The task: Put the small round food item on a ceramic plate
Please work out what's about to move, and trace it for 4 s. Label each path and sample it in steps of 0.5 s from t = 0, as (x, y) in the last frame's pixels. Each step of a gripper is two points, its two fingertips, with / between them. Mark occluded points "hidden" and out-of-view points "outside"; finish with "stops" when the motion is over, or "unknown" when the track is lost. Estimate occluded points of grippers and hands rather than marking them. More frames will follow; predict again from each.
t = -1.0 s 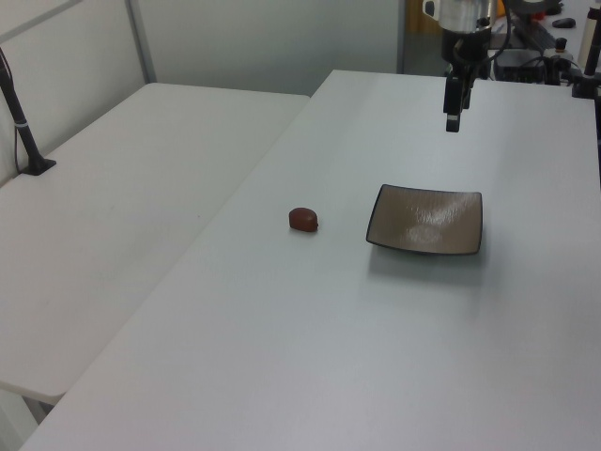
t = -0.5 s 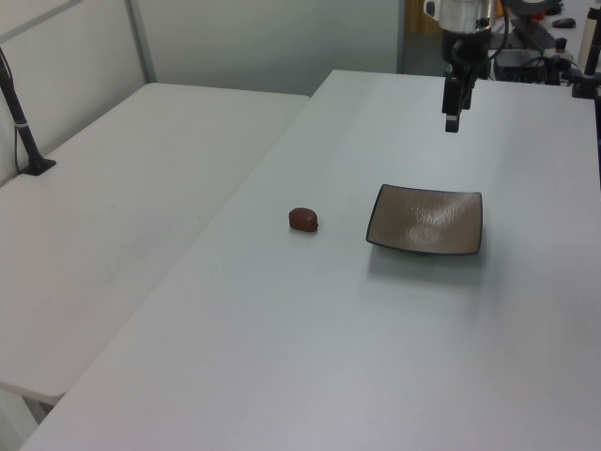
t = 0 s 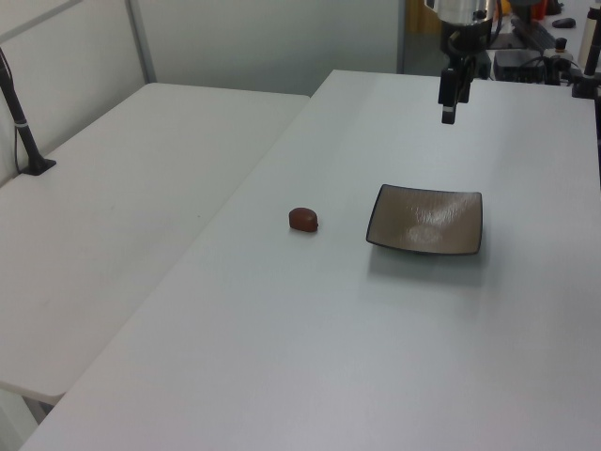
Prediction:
small round reddish-brown food item: (303, 220) (303, 220) (303, 220) (303, 217) (302, 210) (328, 190) (378, 194) (407, 225) (411, 228)
gripper: (462, 104)/(449, 124) (401, 125)/(377, 138) (337, 170)/(310, 182) (313, 212)/(290, 227) (300, 220)/(295, 224) (328, 185)/(326, 188) (381, 178)/(379, 184) (396, 176)/(390, 199) (413, 161)/(405, 185)

